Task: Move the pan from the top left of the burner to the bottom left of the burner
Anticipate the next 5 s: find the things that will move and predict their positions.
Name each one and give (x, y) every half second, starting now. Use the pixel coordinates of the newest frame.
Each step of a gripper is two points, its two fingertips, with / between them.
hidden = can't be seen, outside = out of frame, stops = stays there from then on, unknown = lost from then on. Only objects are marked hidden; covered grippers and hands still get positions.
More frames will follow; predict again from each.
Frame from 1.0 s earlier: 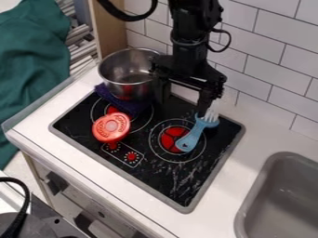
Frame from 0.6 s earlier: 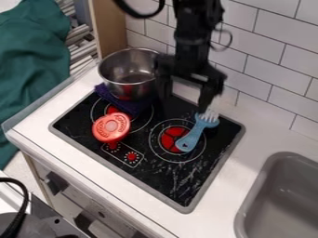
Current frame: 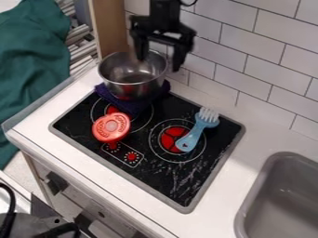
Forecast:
steel bowl: (133, 75) (133, 75) (132, 75) (112, 82) (74, 84) (45, 91) (53, 117) (52, 109) (55, 106) stops
black robot gripper: (141, 61)/(175, 71) (138, 84)/(167, 92) (152, 95)/(158, 97) (138, 94)/(144, 96) (106, 95)/(112, 96) (81, 101)/(87, 101) (82, 126)/(88, 126) (80, 120)/(86, 121) (83, 118)/(89, 118) (71, 107)/(98, 113) (67, 83)/(100, 91)

